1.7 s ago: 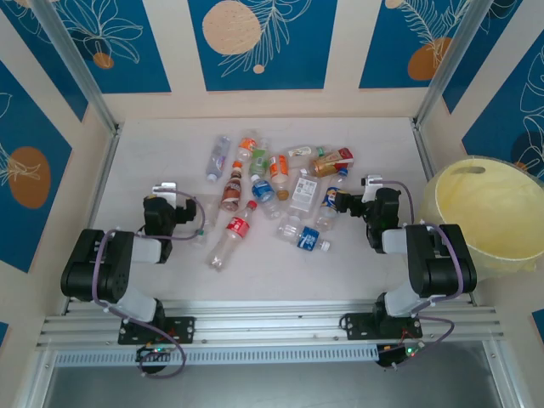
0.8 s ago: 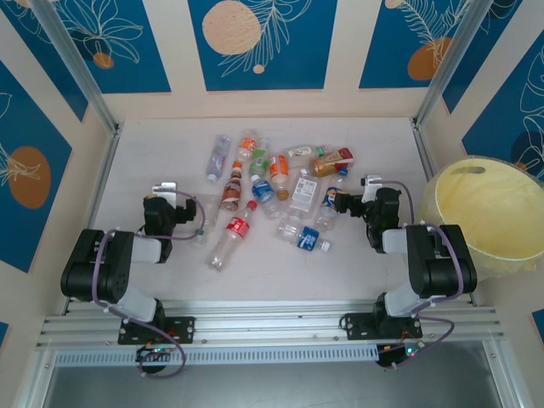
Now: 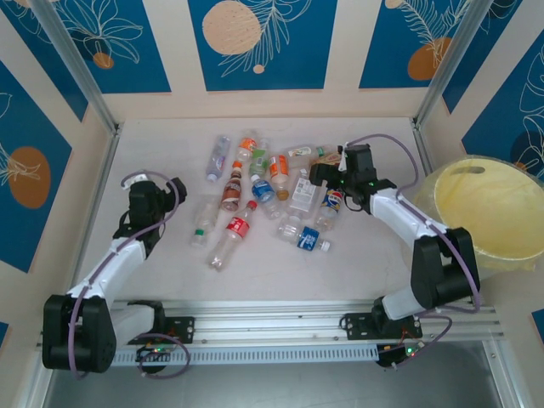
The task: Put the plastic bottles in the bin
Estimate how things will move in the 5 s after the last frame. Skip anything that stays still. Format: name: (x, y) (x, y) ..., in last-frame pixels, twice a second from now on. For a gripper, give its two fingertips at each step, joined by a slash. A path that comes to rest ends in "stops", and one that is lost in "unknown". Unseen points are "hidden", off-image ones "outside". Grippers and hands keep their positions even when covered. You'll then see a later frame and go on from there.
Pepsi bottle with blue cap: (332, 201) (336, 193) (340, 186) (343, 178) (370, 141) (474, 145) (463, 165) (450, 176) (434, 181) (425, 184) hidden
bin with yellow liner: (480, 219) (480, 219) (480, 219) (480, 219) (480, 219) (480, 219) (478, 221) (469, 217) (456, 210) (449, 207) (449, 207)
robot's left gripper: (149, 199)/(175, 184) (160, 205)/(183, 189) (162, 211)/(185, 194) (165, 212)/(188, 195) (183, 200)/(203, 185) (186, 198)/(205, 182) (187, 197)/(206, 181) (186, 198)/(206, 182) (185, 198)/(205, 182) (182, 205)/(203, 188) (177, 212)/(200, 195)
robot's right gripper: (316, 172)/(343, 176) (326, 196)/(350, 203) (330, 197)/(346, 203) (337, 178)/(349, 180) (361, 143)/(377, 142) (468, 144)/(488, 152) (460, 173)/(475, 182) (434, 166)/(448, 173) (413, 157)/(435, 166) (404, 153)/(435, 165) (378, 147)/(409, 148)

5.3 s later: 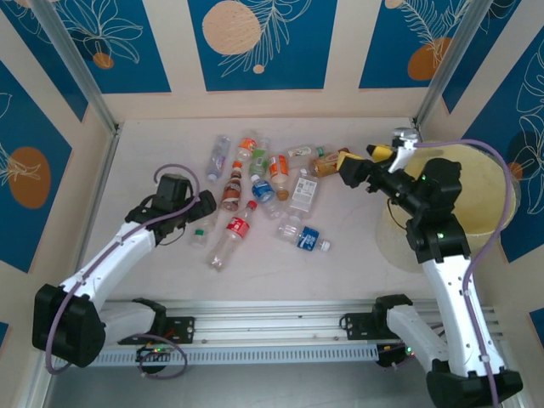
clear bottle with green neck band: (204, 220) (204, 220) (204, 220) (207, 214) (211, 202) (243, 198) (273, 195) (286, 194) (287, 193) (300, 184) (327, 165)
robot's left gripper: (180, 214)/(208, 202) (184, 221)/(215, 219) (191, 218)/(218, 217) (199, 219)/(215, 220) (198, 204)/(214, 205) (239, 195)/(252, 202) (272, 192)/(282, 206) (278, 193)/(288, 207) (279, 191)/(290, 208) (261, 185)/(284, 209) (222, 176)/(253, 184)
robot's right gripper: (342, 153)/(368, 146) (317, 160)/(345, 157) (323, 161)/(352, 159) (323, 161)/(353, 159) (325, 157)/(355, 158) (315, 163)/(341, 168) (295, 178)/(314, 184) (281, 190)/(296, 194) (284, 190)/(295, 193) (299, 179)/(312, 181) (318, 162)/(334, 161)

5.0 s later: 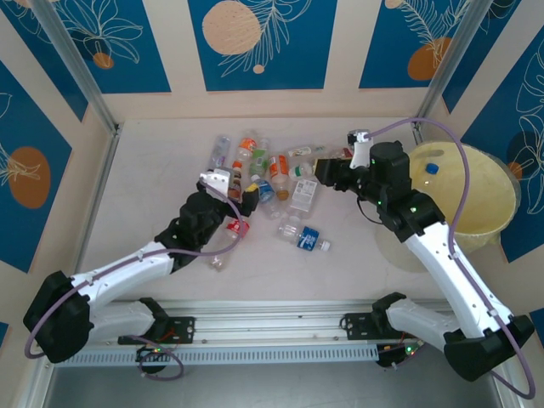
clear bottle with green neck band: (327, 165) (374, 139) (450, 130) (466, 160) hidden hidden hidden hidden hidden hidden hidden
robot's left gripper: (222, 175)/(253, 184) (214, 176)/(246, 180) (212, 178)/(243, 182) (208, 178)/(239, 180) (203, 180)/(234, 180) (194, 187)/(224, 182) (189, 189)/(217, 180) (184, 197)/(210, 185) (182, 200)/(208, 187) (186, 201)/(212, 189) (187, 203)/(213, 192)
robot's right gripper: (318, 162)/(335, 161) (360, 140)/(380, 140) (434, 126)/(459, 134) (446, 161)/(470, 171) (436, 185)/(457, 196) (421, 174)/(451, 190) (412, 159)/(446, 178) (359, 155)/(390, 154) (307, 186)/(335, 170) (289, 226)/(309, 204) (288, 247)/(301, 223)

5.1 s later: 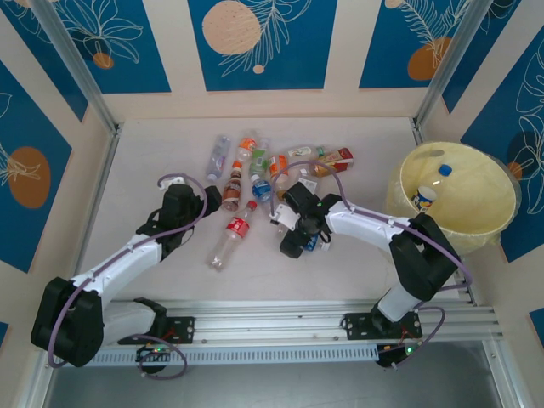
blue-label bottle with white cap: (303, 237) (304, 245) (305, 242) (309, 229) (318, 208) (332, 178) hidden hidden hidden hidden hidden
robot's left gripper: (187, 203)/(212, 192) (188, 204)/(214, 193) (188, 205)/(213, 193) (188, 205)/(214, 194) (198, 205)/(223, 195) (208, 199)/(232, 190) (231, 191)/(255, 193) (234, 187)/(260, 191) (230, 185)/(258, 187) stops
robot's right gripper: (288, 248)/(301, 225) (292, 258)/(302, 235) (294, 252)/(302, 236) (295, 235)/(304, 222) (303, 204)/(316, 193) (318, 174)/(336, 166) (385, 141)/(407, 141) (453, 142)/(476, 151) (486, 179)/(506, 190) (487, 181)/(511, 194) (480, 176)/(511, 192)

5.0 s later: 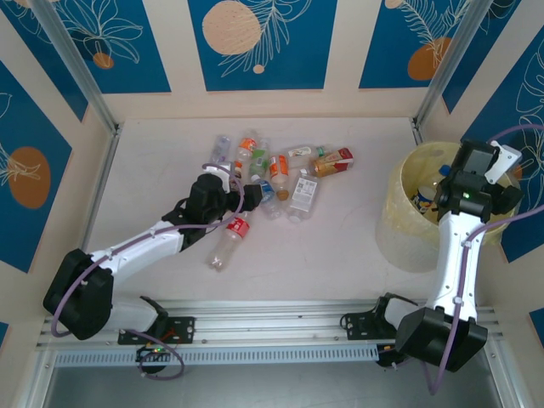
cola bottle with red cap and label: (232, 237) (232, 237) (232, 237) (232, 237) (232, 237) (233, 237) (235, 235) (246, 219) (283, 188) (295, 180) (303, 180)
robot's left gripper: (231, 186)/(258, 187) (226, 188)/(254, 188) (214, 200)/(243, 197) (209, 215)/(238, 214) (209, 241)/(239, 247) (216, 252)/(237, 260) (219, 252)/(235, 257) (230, 239)/(246, 244) (278, 205)/(290, 214) (295, 203)/(304, 214) (296, 203)/(307, 215)
robot's right gripper: (481, 176)/(512, 193) (457, 160)/(495, 179) (420, 146)/(458, 165) (370, 142)/(401, 150) (343, 146)/(374, 149) (336, 148)/(367, 151) (333, 150)/(363, 153) (329, 155)/(359, 158) (304, 163)/(326, 166) (293, 169)/(311, 168) (295, 170)/(305, 169)

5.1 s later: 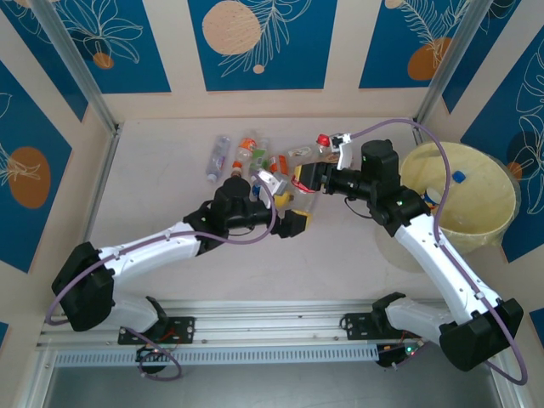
cola bottle with red cap and label: (304, 181) (320, 175) (355, 162) (416, 152) (477, 156) (469, 181) (430, 210) (428, 211) hidden hidden (428, 212)
robot's left gripper: (294, 199)/(310, 217) (265, 190)/(290, 202) (234, 191)/(263, 193) (232, 190)/(261, 191) (233, 194)/(261, 193) (237, 193)/(265, 192) (238, 195)/(266, 194) (232, 201)/(259, 196) (223, 203)/(250, 194) (217, 208)/(243, 198) (211, 211)/(236, 200)
robot's right gripper: (297, 170)/(308, 170) (311, 164)/(325, 164) (342, 148)/(360, 145) (406, 130)/(432, 129) (474, 130)/(499, 141) (470, 158)/(492, 171) (455, 152)/(490, 174) (416, 135)/(451, 151) (339, 127)/(374, 129) (299, 154)/(329, 159) (294, 181)/(322, 189)

